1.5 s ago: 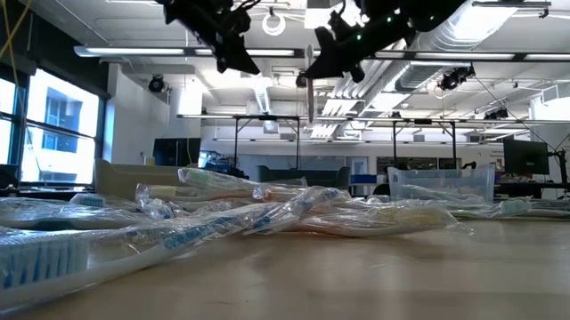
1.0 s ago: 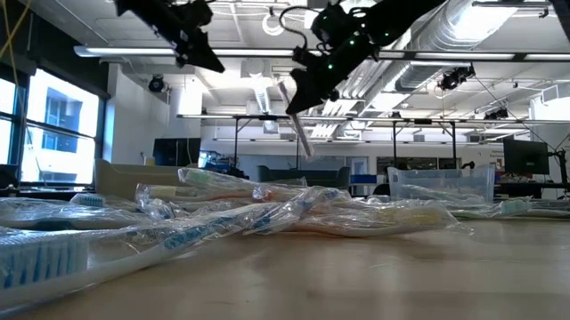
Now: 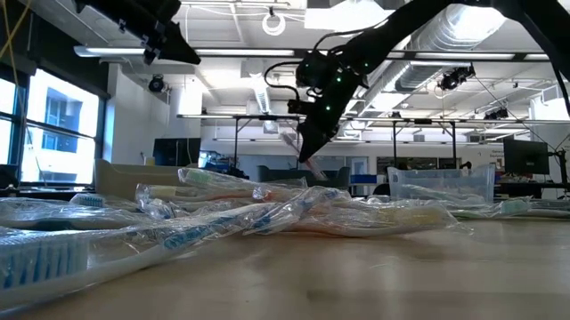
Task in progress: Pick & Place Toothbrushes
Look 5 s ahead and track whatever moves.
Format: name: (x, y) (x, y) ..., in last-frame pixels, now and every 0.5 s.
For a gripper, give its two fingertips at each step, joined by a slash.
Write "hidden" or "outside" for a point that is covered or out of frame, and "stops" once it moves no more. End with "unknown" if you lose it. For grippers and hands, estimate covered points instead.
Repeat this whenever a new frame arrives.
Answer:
robot's right gripper: (302, 159)/(304, 158) (301, 137)/(305, 135) (300, 81)/(301, 81) (327, 63)/(327, 63) (347, 51)/(348, 51) (382, 61)/(382, 61) (409, 101)/(409, 101) (418, 127)/(418, 128) (430, 155)/(429, 158) (427, 184)/(426, 185) (429, 198)/(429, 198)

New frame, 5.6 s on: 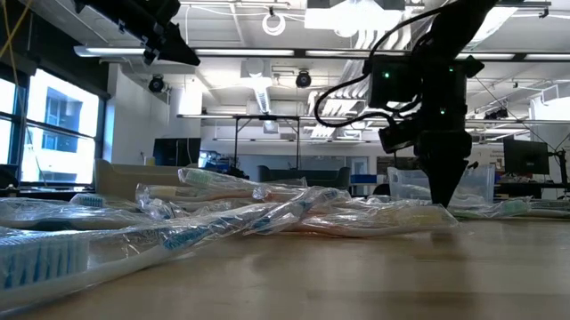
white and green wrapped toothbrush: (504, 210) (494, 207) (493, 205) (467, 150) (438, 118) (426, 115) (420, 117) (424, 136) (430, 158) (434, 162) (438, 170)
green wrapped toothbrush: (454, 212) (475, 214) stops
robot's right gripper: (438, 213)/(438, 212) (426, 210)/(426, 210) (425, 201)/(425, 201) (398, 128)/(398, 128) (384, 77)/(384, 77) (384, 81)/(384, 81) (383, 83)/(383, 83) (387, 110)/(387, 110) (392, 145)/(392, 145) (399, 153)/(399, 153) (405, 157)/(407, 155)

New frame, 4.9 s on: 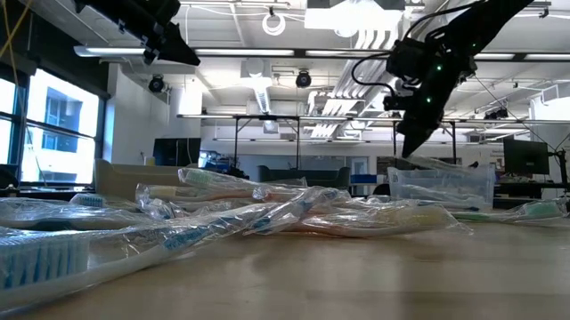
white and green wrapped toothbrush: (437, 165) (441, 191) stops
robot's left gripper: (200, 63)/(200, 63) (200, 63)/(200, 63) (200, 63)/(200, 63) (200, 63)/(200, 63) (200, 63)/(200, 63) (200, 63)/(200, 63) (200, 63)/(200, 63) (199, 64)/(199, 64) (203, 56)/(203, 56) (205, 51)/(205, 51) (202, 58)/(202, 58)
robot's right gripper: (405, 156)/(405, 155) (403, 153)/(405, 151) (392, 129)/(392, 129) (382, 120)/(382, 120) (376, 117)/(376, 117) (378, 113)/(378, 113) (414, 125)/(414, 125) (462, 129)/(462, 129) (514, 158)/(514, 158) (485, 189)/(485, 189) (441, 186)/(442, 186)

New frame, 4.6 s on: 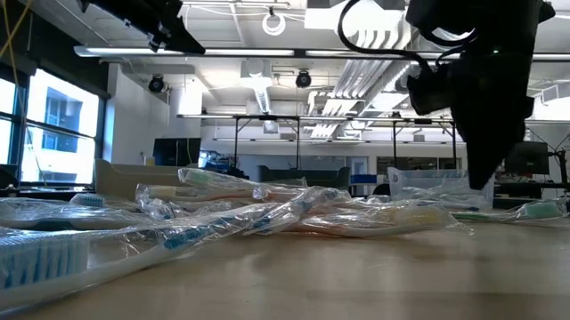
green wrapped toothbrush: (475, 214) (475, 214) (475, 214) (476, 215) (475, 204) (468, 178) (423, 129) (403, 97) (418, 108) (429, 124) (435, 142)
robot's left gripper: (205, 52)/(205, 52) (201, 60)/(201, 60) (198, 66)/(198, 66) (197, 67)/(197, 67) stops
robot's right gripper: (473, 188)/(473, 188) (438, 186)/(438, 186) (450, 214)/(444, 212) (450, 221)/(445, 219) (463, 220)/(462, 220) (442, 176)/(442, 176) (400, 120)/(400, 120) (393, 93)/(393, 93) (407, 103)/(408, 103) (422, 121)/(422, 121) (424, 143)/(424, 142)

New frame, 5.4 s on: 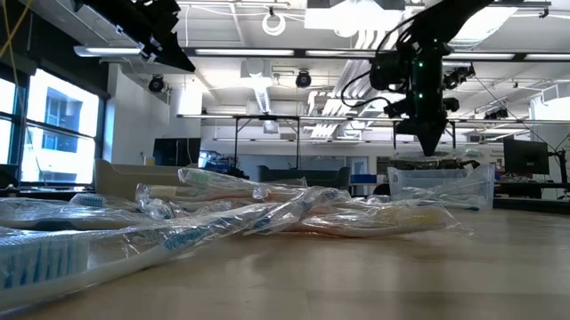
green wrapped toothbrush: (438, 156) (444, 162) (444, 162) (447, 185) stops
robot's right gripper: (432, 154)/(432, 154) (439, 159)/(439, 159) (438, 160)/(439, 159) (437, 161)/(441, 157) (437, 161)/(441, 157) (436, 161)/(441, 157) (437, 156)/(441, 152) (394, 129)/(399, 127) (310, 70)/(315, 75) (293, 40)/(298, 48) (294, 41)/(296, 44)

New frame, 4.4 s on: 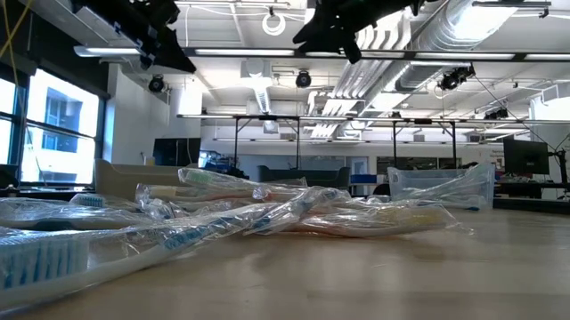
robot's left gripper: (195, 70)/(195, 70) (199, 66)/(199, 66) (203, 67)/(203, 67) (204, 73)/(204, 73) (206, 70)/(206, 70) (209, 63)/(209, 63) (212, 63)/(212, 63) (180, 108)/(180, 108) (178, 113)/(173, 112) (176, 146)/(166, 149) (170, 162)/(158, 166)
robot's right gripper: (294, 42)/(299, 49) (294, 41)/(297, 45) (309, 46)/(309, 47) (343, 40)/(343, 41) (357, 72)/(357, 72) (368, 56)/(368, 56) (377, 48)/(377, 48) (378, 50)/(378, 50) (381, 56)/(381, 57) (383, 62)/(383, 62) (390, 74)/(390, 74)

